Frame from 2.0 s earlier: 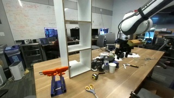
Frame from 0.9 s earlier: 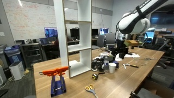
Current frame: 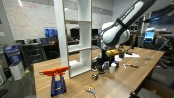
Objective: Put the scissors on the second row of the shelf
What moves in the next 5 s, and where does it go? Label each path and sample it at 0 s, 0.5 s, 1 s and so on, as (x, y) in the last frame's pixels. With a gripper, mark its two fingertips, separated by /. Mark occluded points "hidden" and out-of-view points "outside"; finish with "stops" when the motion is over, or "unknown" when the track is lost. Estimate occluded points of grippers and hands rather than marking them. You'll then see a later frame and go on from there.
yellow and gray scissors: (92, 90) (92, 90) (92, 90) (92, 90) (92, 90) (92, 90) (92, 90) (92, 90) (93, 76) (94, 62) (93, 50)
gripper: (110, 66)/(101, 69) (106, 74)/(98, 78) (102, 80)/(94, 83) (100, 84)/(92, 87) (102, 91)/(94, 95) (101, 93)/(93, 97) (99, 95)/(96, 97) (98, 96)/(97, 96) (98, 88)/(97, 88) (98, 69)/(98, 69) (96, 54)/(96, 54)

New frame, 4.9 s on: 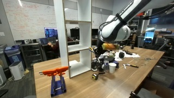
yellow and gray scissors: (94, 53) (92, 42) (91, 38) (84, 37) (78, 36) (78, 35) (77, 38) (76, 44) (76, 47) stops
gripper: (97, 57)/(96, 57) (94, 48)/(93, 48) (92, 43)/(91, 43) (82, 44)/(82, 44) (80, 41)/(79, 41) (81, 38)/(80, 38) (80, 43)/(79, 43) (78, 47)/(76, 47) (79, 46)/(76, 46) (79, 46)/(76, 46) (84, 49)/(78, 50)

